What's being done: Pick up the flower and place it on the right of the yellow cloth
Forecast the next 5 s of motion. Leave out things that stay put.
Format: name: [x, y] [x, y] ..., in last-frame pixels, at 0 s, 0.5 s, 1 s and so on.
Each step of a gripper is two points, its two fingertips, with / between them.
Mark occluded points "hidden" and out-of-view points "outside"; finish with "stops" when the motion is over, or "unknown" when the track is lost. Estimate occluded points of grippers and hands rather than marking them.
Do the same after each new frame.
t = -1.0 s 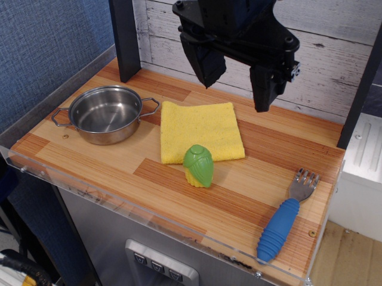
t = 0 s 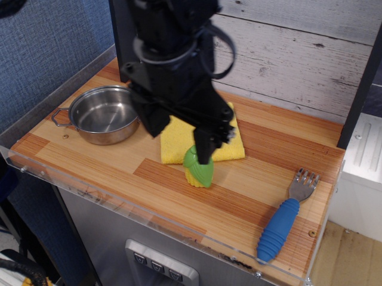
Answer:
green and yellow toy corn: [199, 166] [199, 166] [199, 166] [198, 166] [196, 166] [194, 169] [202, 142] [245, 132] [288, 121] stops
black robot gripper: [153, 136]/[204, 164] [148, 150]/[196, 169] [156, 164]/[202, 180] [165, 179]/[209, 194] [172, 178]/[209, 189] [170, 182]/[207, 193] [179, 155]/[218, 167] [222, 144]/[259, 155] [266, 132]/[301, 142] [263, 134]/[301, 144] [261, 135]/[303, 148]

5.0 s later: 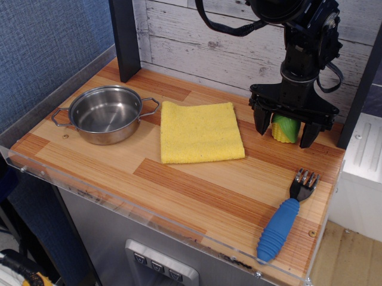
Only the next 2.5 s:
black robot gripper: [261, 135]/[303, 148] [259, 124]/[306, 136] [245, 104]/[300, 118] [218, 96]/[276, 113] stops

